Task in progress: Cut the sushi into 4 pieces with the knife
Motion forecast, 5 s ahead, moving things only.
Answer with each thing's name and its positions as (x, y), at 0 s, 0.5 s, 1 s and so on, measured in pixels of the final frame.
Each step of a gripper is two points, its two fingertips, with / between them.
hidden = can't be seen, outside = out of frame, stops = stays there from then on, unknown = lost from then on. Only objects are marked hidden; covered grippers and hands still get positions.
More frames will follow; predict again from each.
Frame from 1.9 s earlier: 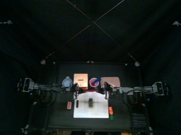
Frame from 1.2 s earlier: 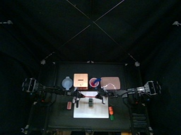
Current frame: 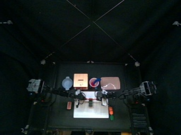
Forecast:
sushi roll piece: (91, 100) (91, 100) (91, 100) (91, 99) (91, 99) (91, 96) stops

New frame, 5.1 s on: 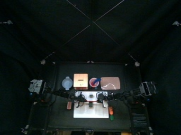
red knife: (92, 101) (92, 102) (91, 103) (91, 103) (92, 102) (92, 101) (92, 103) (91, 104) (91, 105) stops
sushi roll piece: (91, 103) (91, 102) (91, 102) (91, 101) (91, 100) stops
robot's left gripper: (87, 102)/(87, 102) (87, 102)/(87, 103) (87, 104)/(86, 104) (87, 104)/(87, 104) (87, 102)/(87, 103) (88, 101)/(88, 101) (88, 104)/(87, 104) (87, 105)/(87, 106) (87, 106)/(87, 106) (87, 107)/(86, 107) (86, 107)/(86, 108)
robot's right gripper: (96, 101)/(96, 100) (96, 101)/(96, 101) (96, 102)/(96, 102) (96, 103)/(96, 103) (96, 102)/(96, 102) (96, 100)/(96, 100) (97, 102)/(97, 102) (97, 103)/(97, 103) (96, 104)/(96, 103) (96, 105)/(96, 104) (96, 106)/(96, 105)

